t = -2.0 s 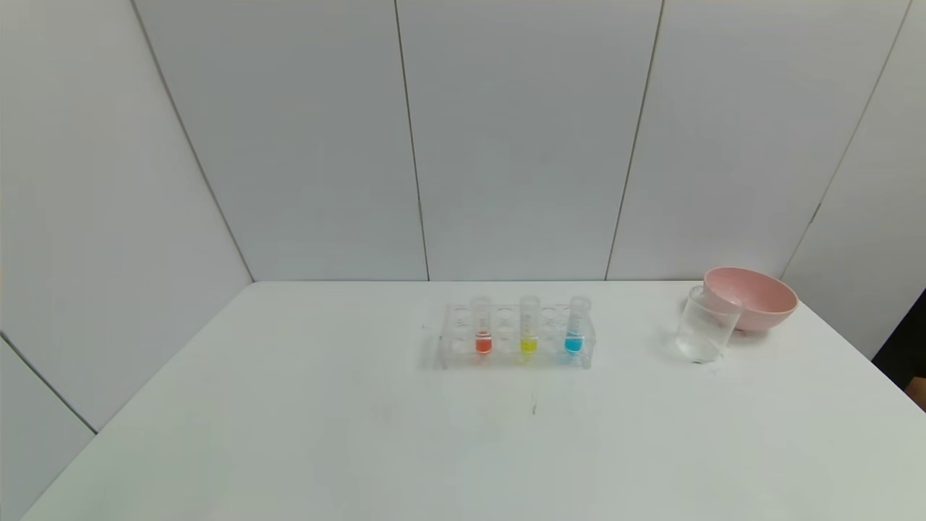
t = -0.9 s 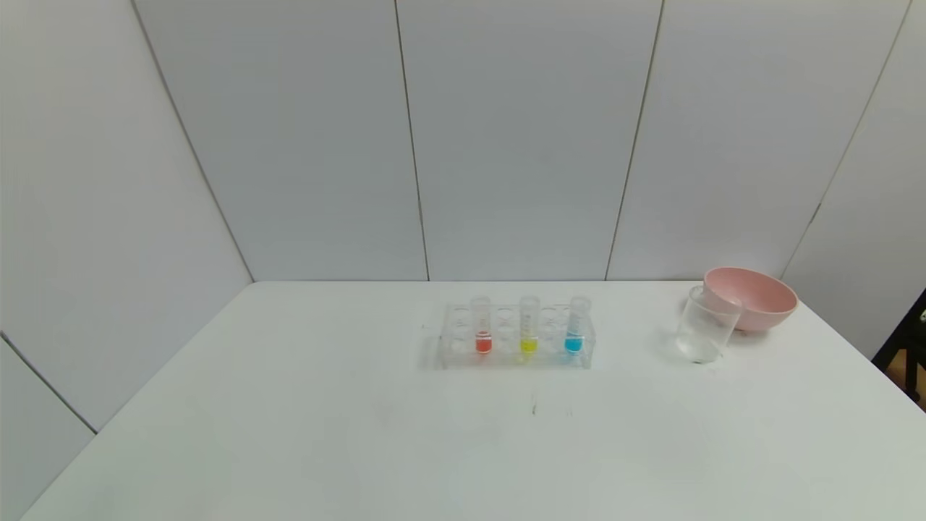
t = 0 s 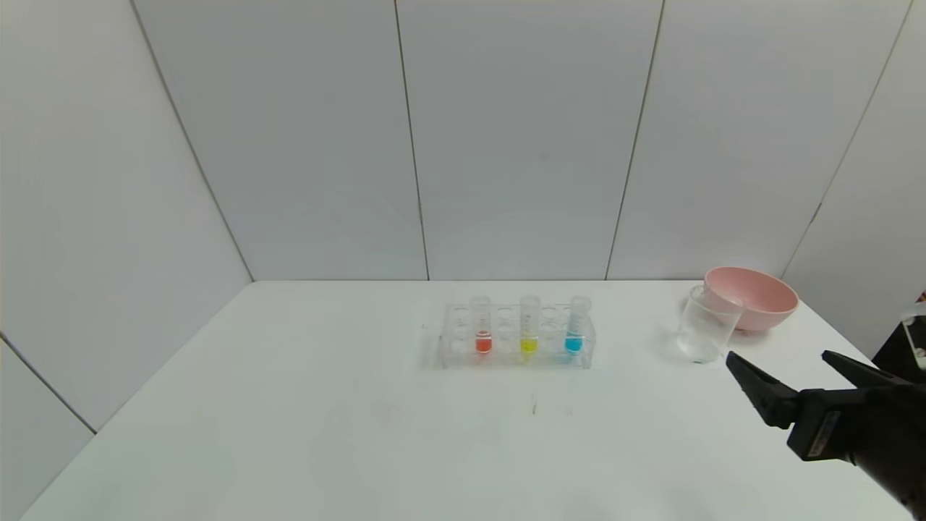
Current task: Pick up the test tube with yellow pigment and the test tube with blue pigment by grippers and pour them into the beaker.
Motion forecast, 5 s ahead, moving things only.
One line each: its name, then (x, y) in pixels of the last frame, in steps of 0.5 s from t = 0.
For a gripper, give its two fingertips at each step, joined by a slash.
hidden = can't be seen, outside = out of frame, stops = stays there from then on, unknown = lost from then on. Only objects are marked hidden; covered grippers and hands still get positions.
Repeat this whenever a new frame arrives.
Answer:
robot's right gripper: (739, 357)/(831, 355) (613, 381)/(703, 378) (521, 384)/(604, 379) (506, 381)/(583, 375) (505, 349)/(575, 346) (505, 328)/(569, 327) (503, 319)/(564, 318) (500, 315)/(560, 313) (517, 312)/(552, 311) (527, 312)/(542, 312) (525, 291)/(541, 290)

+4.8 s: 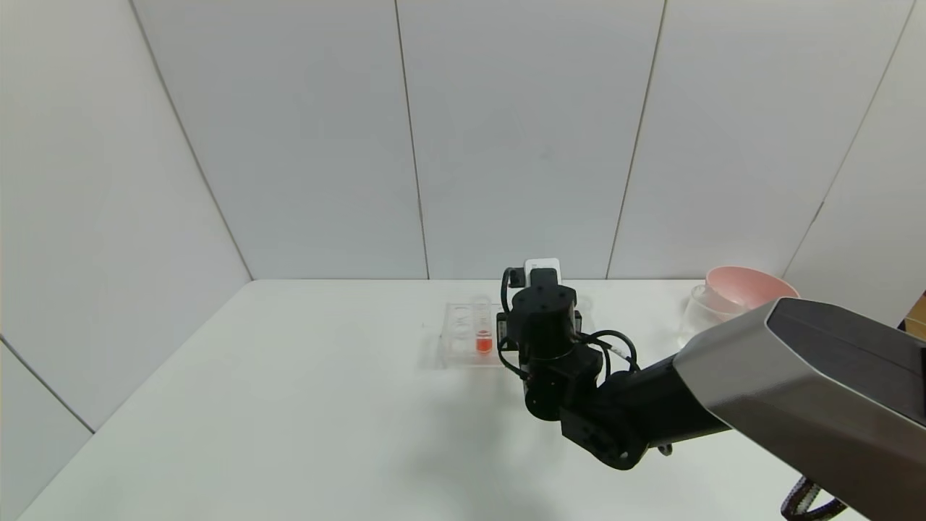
test tube with yellow pigment: hidden hidden hidden hidden (645, 320) (747, 309) (793, 288) (797, 274) (781, 284) (780, 289) (779, 294)
robot's right gripper: (526, 303)/(542, 302) (525, 275)/(542, 274) (528, 271)/(546, 269) (543, 297)/(559, 291) (639, 307)/(652, 300) (751, 300)/(762, 292) (808, 273)/(818, 265) (791, 265)/(799, 257) (767, 277)/(773, 267) (769, 283)/(773, 271) (761, 293)/(764, 281)

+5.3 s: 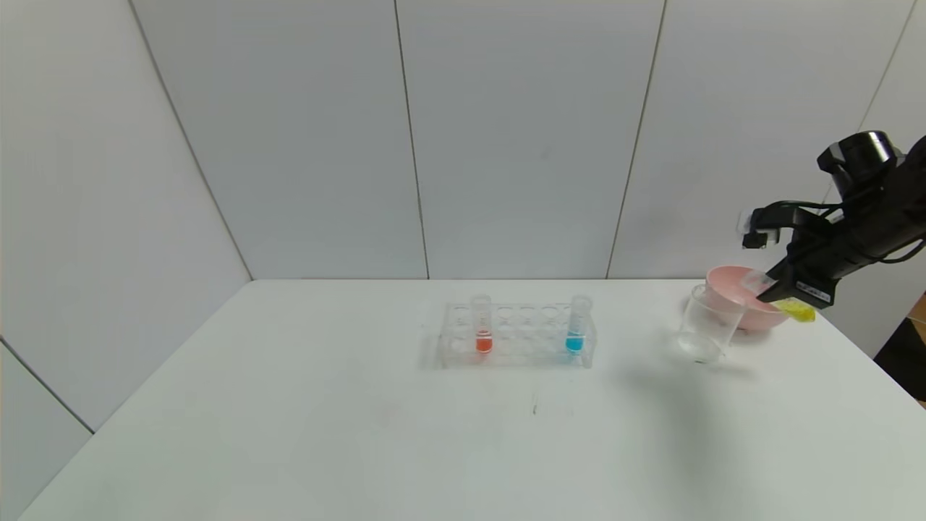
test tube with yellow pigment: (778, 297) (785, 294) (791, 293) (798, 291) (797, 287) (793, 283) (788, 279) (782, 273) (769, 247) (755, 220) (747, 199)
robot's right gripper: (765, 299)/(768, 286) (769, 298)/(771, 285) (770, 298)/(772, 283) (777, 297)/(778, 283) (775, 295)/(775, 280) (778, 291)/(776, 275) (774, 287)/(770, 271) (764, 284)/(761, 269) (754, 253)/(759, 239) (727, 185)/(740, 182) (749, 183)/(763, 183)

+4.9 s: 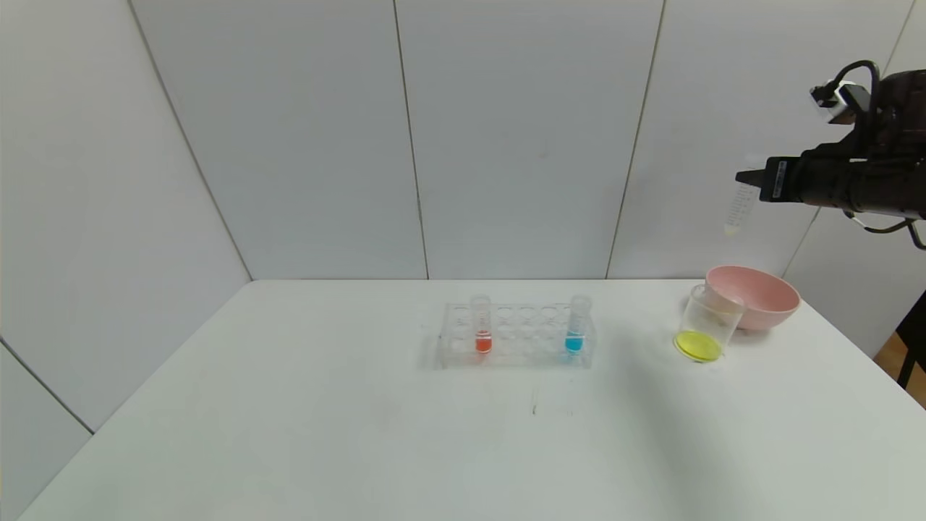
test tube with yellow pigment: (744, 197) (766, 210) (788, 224) (774, 249) (738, 267) (727, 276) (737, 292) (738, 294) hidden (738, 294) (738, 294)
robot's right gripper: (744, 182)/(758, 183) (766, 202)/(781, 203) (793, 211)/(808, 212) (773, 236)/(787, 238) (743, 248)/(756, 250) (729, 249)/(752, 252) (719, 238)/(758, 241) (698, 246)/(746, 247) (688, 283)/(755, 287) (650, 327)/(727, 329) (600, 365)/(683, 364)

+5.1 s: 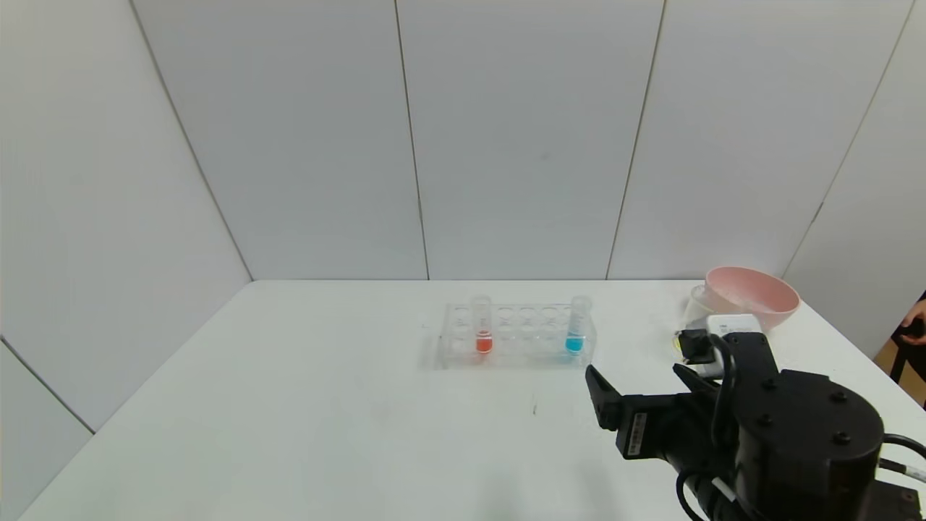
robot's right gripper: (596, 368)/(679, 366) (573, 369)/(650, 366) (553, 337)/(618, 335) (545, 322)/(606, 320) (558, 318)/(595, 317) (576, 314)/(579, 314) (580, 305)/(584, 305) (588, 307)/(592, 307) (573, 323)/(605, 320) (557, 322)/(608, 318) (556, 324)/(613, 319)

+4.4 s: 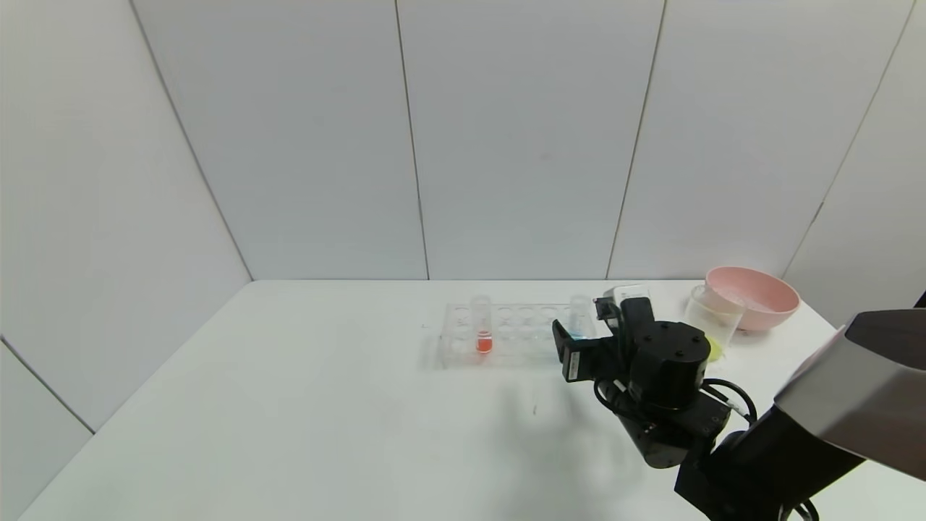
test tube with blue pigment: (577, 327) (577, 327) (577, 327) (578, 325) (580, 323) (582, 320) (588, 298) (610, 291) (644, 297) (742, 305) (826, 293)
robot's right gripper: (559, 323)/(607, 318) (556, 324)/(612, 319) (554, 315)/(611, 312) (556, 311)/(606, 308) (574, 308)/(590, 307) (577, 302)/(593, 301) (578, 271)/(595, 269) (581, 265)/(598, 263) (620, 276)/(636, 272) (738, 289)/(744, 285) (829, 273)/(836, 267)

